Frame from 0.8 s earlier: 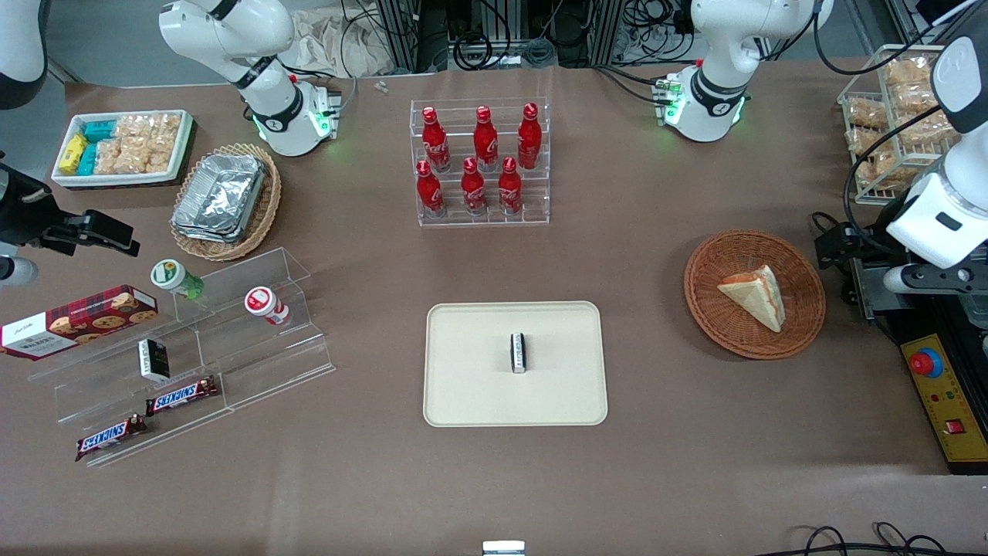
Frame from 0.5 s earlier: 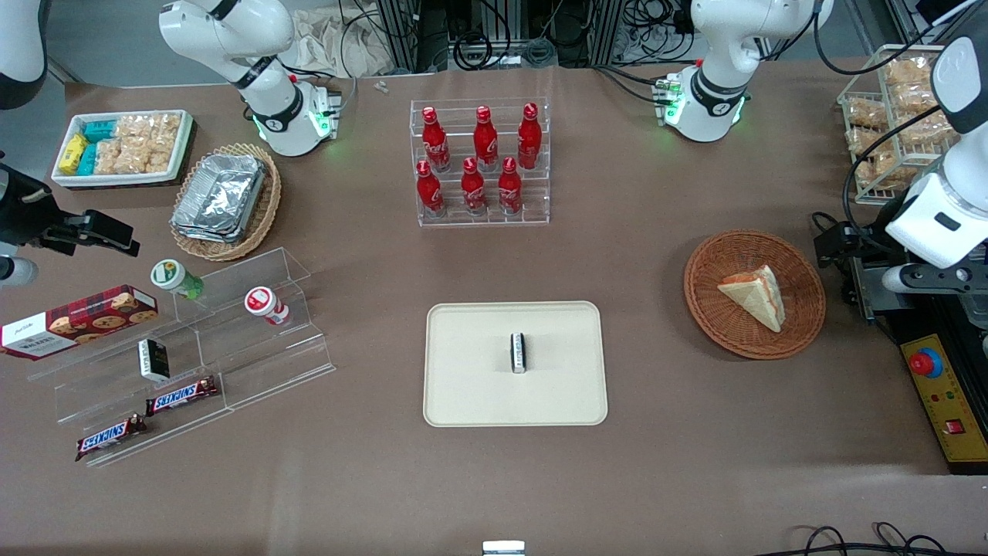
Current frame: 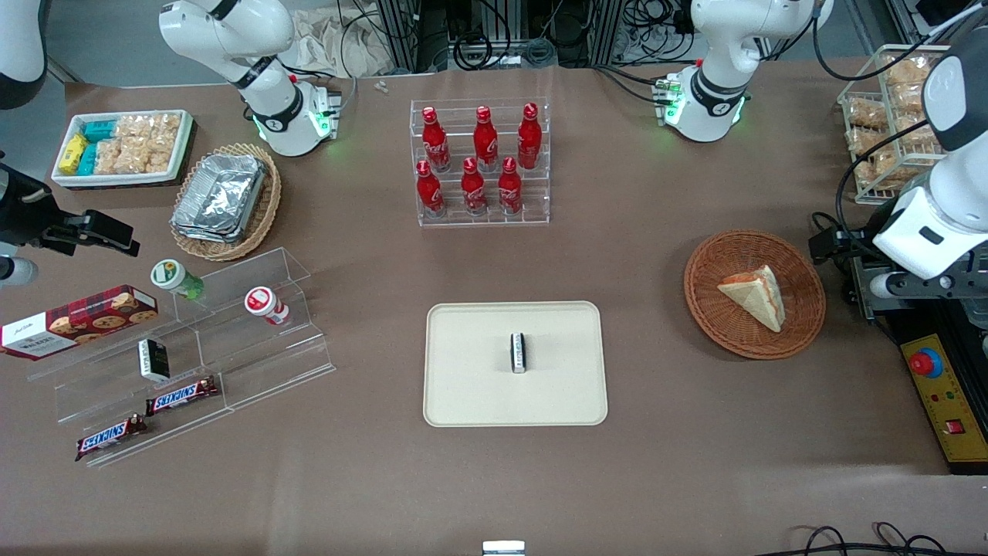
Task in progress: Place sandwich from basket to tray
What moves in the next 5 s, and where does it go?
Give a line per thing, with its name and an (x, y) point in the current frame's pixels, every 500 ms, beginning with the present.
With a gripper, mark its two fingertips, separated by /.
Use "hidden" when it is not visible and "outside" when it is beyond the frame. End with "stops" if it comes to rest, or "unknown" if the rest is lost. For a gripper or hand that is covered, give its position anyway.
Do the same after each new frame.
triangular sandwich: (756, 295) (756, 295) (756, 295) (756, 295) (756, 295) (756, 295) (756, 295) (756, 295) (756, 295) (760, 292) (780, 280)
gripper: (814, 260)/(874, 259) (790, 274)/(831, 241) (773, 291)/(798, 252) (762, 300)/(780, 263) (767, 301)/(783, 265) (760, 298)/(776, 264) (765, 299)/(782, 266) (759, 299)/(774, 266) (753, 300)/(768, 270) (752, 295)/(760, 284) (779, 272)/(785, 266)

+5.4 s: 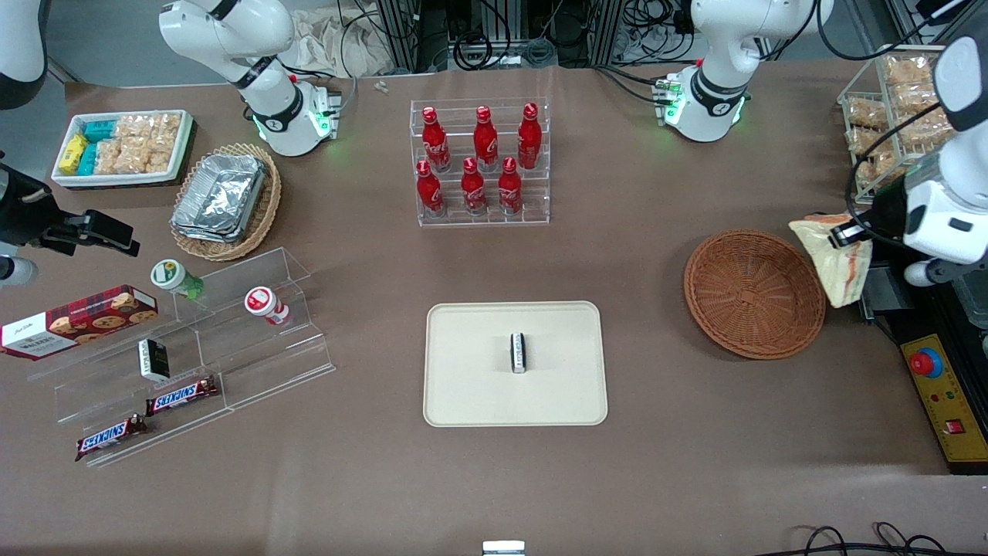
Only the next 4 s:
triangular sandwich: (835, 256) (726, 278) (624, 311) (586, 342) (581, 358) (578, 366) stops
gripper: (831, 245)/(841, 241) (728, 262)/(739, 260) (609, 294)/(618, 292) (584, 329)/(592, 328) (577, 345)/(586, 345) (571, 355)/(587, 353) (560, 364)/(603, 360) (619, 343)/(669, 333) (699, 290)/(753, 281)

